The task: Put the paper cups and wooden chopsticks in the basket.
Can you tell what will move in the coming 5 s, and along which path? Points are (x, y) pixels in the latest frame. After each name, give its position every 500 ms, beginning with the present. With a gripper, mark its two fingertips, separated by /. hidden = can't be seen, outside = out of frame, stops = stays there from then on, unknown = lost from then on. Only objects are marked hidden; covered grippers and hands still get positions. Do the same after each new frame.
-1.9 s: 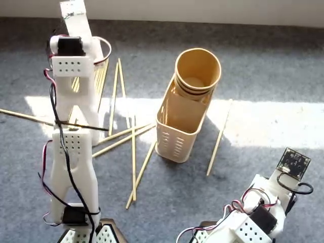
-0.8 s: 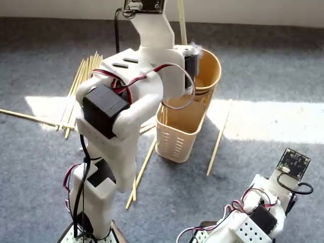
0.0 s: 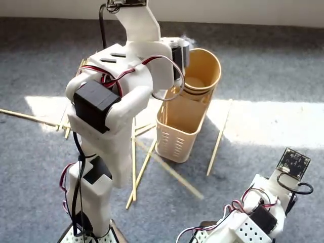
wooden chopstick: (167, 167) (144, 205) (135, 220) stops
wooden chopstick: hidden (93, 92) (93, 92) (94, 92) (89, 89) (88, 70) (152, 39) (200, 43) (212, 62) (215, 83) (218, 139)
wooden chopstick: hidden (91, 91) (91, 91) (92, 91) (87, 88) (86, 69) (150, 39) (198, 43) (193, 55) (176, 68) (144, 90)
left gripper: (170, 42)/(184, 41) (97, 73)/(118, 71) (67, 92)/(90, 90) (77, 97)/(94, 96) (84, 90)/(90, 90) (84, 70)/(90, 70) (149, 41)/(155, 41) (195, 50)/(201, 51) (197, 54)/(207, 55) (190, 53)/(204, 54) (185, 53)/(201, 54)

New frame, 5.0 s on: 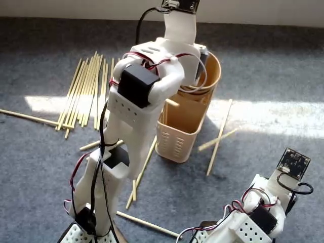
wooden chopstick: (218, 139) (214, 171) stops
wooden chopstick: (144, 90) (139, 167) (152, 177) stops
wooden chopstick: (134, 158) (126, 160) (119, 159) stops
wooden chopstick: (94, 90) (94, 90) (94, 90) (94, 90) (94, 90) (94, 90) (88, 90) (109, 88) (131, 87) stops
wooden chopstick: (91, 91) (91, 91) (91, 91) (91, 91) (91, 91) (91, 91) (89, 91) hidden (141, 25) (161, 34) (186, 44)
wooden chopstick: (89, 89) (89, 89) (89, 89) (89, 89) (89, 89) (89, 89) (87, 90) hidden (139, 25) (159, 34) (184, 44)
left gripper: (185, 53)/(201, 54) (134, 53)/(151, 53) (62, 61)/(82, 59) (64, 76)/(85, 74) (65, 91)/(88, 89) (75, 101)/(92, 99) (83, 100)/(92, 100) (103, 63)/(109, 63) (130, 30)/(137, 30) (158, 38)/(165, 38) (182, 50)/(189, 51)

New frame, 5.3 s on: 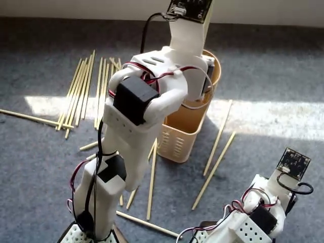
wooden chopstick: (201, 51) (210, 109) (217, 167) (218, 174) stops
wooden chopstick: (199, 51) (194, 67) (193, 71) (193, 71) (193, 71) (175, 57) (115, 46) (4, 103) (57, 102) (144, 27) (159, 38)
left gripper: (197, 57)/(204, 58) (187, 54)/(203, 55) (180, 59)/(196, 61) (175, 68)/(190, 70) (186, 69)/(195, 70) (173, 54)/(180, 55) (114, 44)/(119, 44) (5, 71)/(10, 72) outside (142, 12)/(148, 12) (157, 28)/(164, 28)

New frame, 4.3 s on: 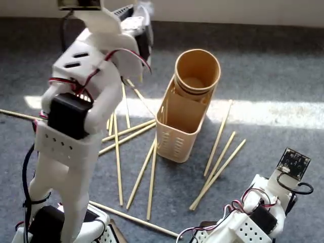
wooden chopstick: (138, 23) (153, 33) (169, 44) (184, 55) (169, 96) (169, 101) stops
wooden chopstick: hidden hidden hidden (72, 94) (72, 94) (72, 94) (72, 94) (72, 94) (72, 94) (77, 92) (86, 85)
left gripper: (136, 6)/(142, 5) (151, 22)/(158, 22) (166, 37)/(173, 38) (182, 53)/(189, 55) (177, 62)/(189, 65) (129, 33)/(139, 32) (42, 63)/(59, 58) (50, 84)/(68, 80) (59, 100)/(77, 98) (71, 98)/(84, 96) (83, 91)/(88, 91)

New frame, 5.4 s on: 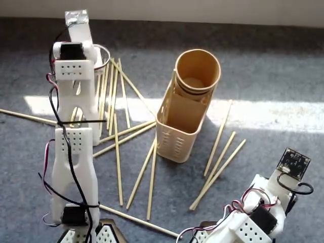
wooden chopstick: (88, 73) (137, 25) (189, 40) (166, 13) (108, 37) (51, 62) (98, 60) (153, 60) (178, 81) (180, 115) (186, 129)
left gripper: (85, 78)/(90, 78) (134, 27)/(140, 27) (186, 33)/(194, 34) (163, 6)/(172, 6) (107, 38)/(115, 38) (51, 70)/(59, 69) (102, 78)/(109, 78) (153, 62)/(160, 63) (166, 53)/(174, 54) (154, 60)/(163, 61) (77, 45)/(85, 41)

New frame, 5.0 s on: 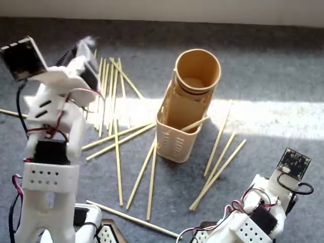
wooden chopstick: (90, 85) (90, 85) (90, 85) hidden hidden hidden hidden (86, 77) stops
bundle of wooden chopsticks: (103, 95) (103, 95) (103, 95) (102, 95) (101, 94) (100, 94) (84, 77) (98, 41) (101, 23) (72, 50) (48, 77)
left gripper: (77, 45)/(85, 41) (63, 80)/(84, 76) (69, 91)/(90, 89) (79, 93)/(96, 91) (89, 94)/(103, 94) (96, 95)/(105, 95) (80, 80)/(89, 80) (93, 41)/(102, 41) (93, 12)/(104, 9) (66, 48)/(81, 43) (43, 87)/(61, 76)

